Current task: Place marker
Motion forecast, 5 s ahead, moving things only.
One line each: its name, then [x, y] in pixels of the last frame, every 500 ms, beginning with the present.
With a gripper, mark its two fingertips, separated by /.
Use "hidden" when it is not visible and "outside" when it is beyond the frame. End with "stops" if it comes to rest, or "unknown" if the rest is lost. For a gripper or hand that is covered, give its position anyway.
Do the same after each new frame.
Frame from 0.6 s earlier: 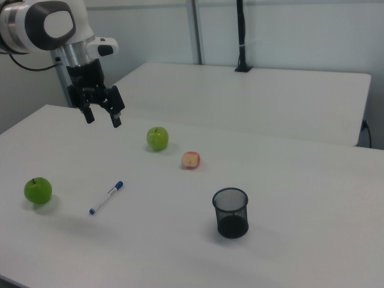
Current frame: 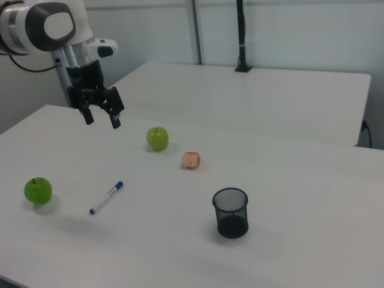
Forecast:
white marker with blue cap: [107, 197] [107, 197] [107, 197] [107, 197] [107, 197] [107, 197] [107, 197] [108, 194] [106, 179] [102, 151] [119, 146]
gripper: [117, 127]/[93, 123] [107, 131]/[82, 126] [112, 141]/[88, 136] [120, 167]/[97, 162] [126, 182]/[104, 178] [127, 190]/[108, 186] [123, 191]/[115, 189] [121, 190]/[117, 190] [119, 174]/[116, 173] [117, 140]/[113, 140] [131, 137]/[127, 136]

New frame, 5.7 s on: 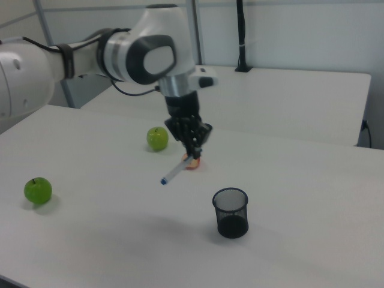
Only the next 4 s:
white marker with blue cap: [181, 166] [202, 165] [223, 165] [233, 174] [232, 184] [232, 187] [232, 191] [232, 198] [233, 204]
gripper: [197, 157]/[193, 156] [219, 155]/[214, 153] [242, 145]/[237, 144] [249, 160]/[244, 159] [249, 172]/[245, 170] [250, 173]/[244, 171] [258, 174]/[235, 166] [259, 173]/[233, 164] [243, 152]/[217, 145]

